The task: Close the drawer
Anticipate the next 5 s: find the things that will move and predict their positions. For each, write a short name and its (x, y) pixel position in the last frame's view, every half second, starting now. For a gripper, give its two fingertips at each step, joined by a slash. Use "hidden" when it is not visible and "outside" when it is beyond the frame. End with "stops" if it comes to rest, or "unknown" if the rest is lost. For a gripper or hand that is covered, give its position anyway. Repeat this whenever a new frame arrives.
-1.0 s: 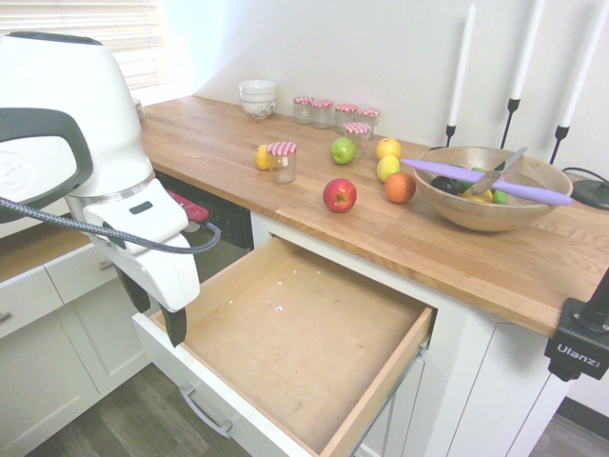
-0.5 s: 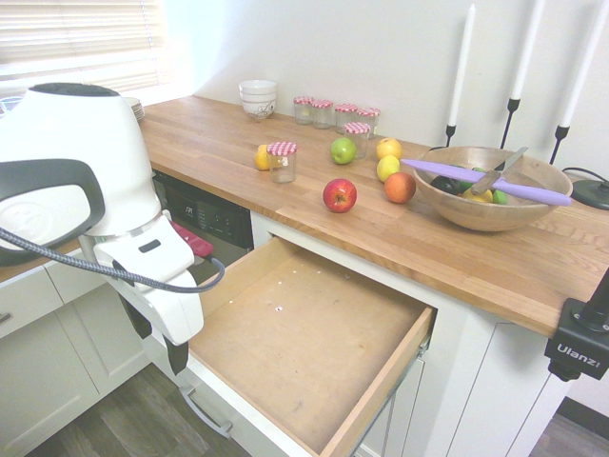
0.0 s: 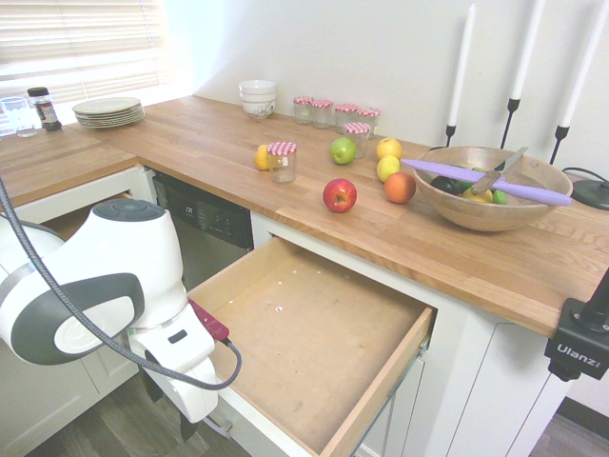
wooden drawer with white front: (285, 350) (285, 350) (285, 350) (285, 350) (288, 348) (296, 341) (310, 330) (323, 319) (334, 311) stops
gripper: (190, 429)/(162, 395) (206, 454)/(176, 424) (207, 448)/(179, 421) (206, 441)/(188, 422) (209, 434)/(204, 429) (218, 422)/(218, 422) (246, 397)/(246, 397) (269, 365)/(269, 365) (290, 331)/(290, 331) (296, 320)/(296, 320) (266, 352)/(266, 352)

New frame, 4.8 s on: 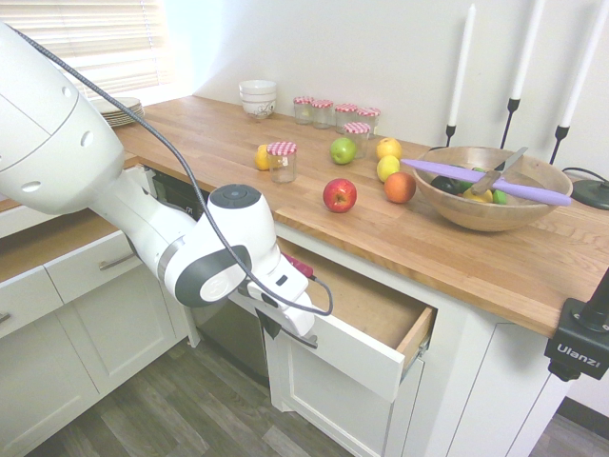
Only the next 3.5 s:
wooden drawer with white front: (336, 309) (336, 309) (338, 308) (344, 304) (352, 298) (357, 295) stops
gripper: (277, 329)/(277, 329) (268, 359)/(268, 359) (288, 342)/(288, 342) (303, 335)/(303, 335) (316, 312)/(316, 312) (322, 304)/(322, 304) (323, 292)/(323, 292) (295, 327)/(295, 327)

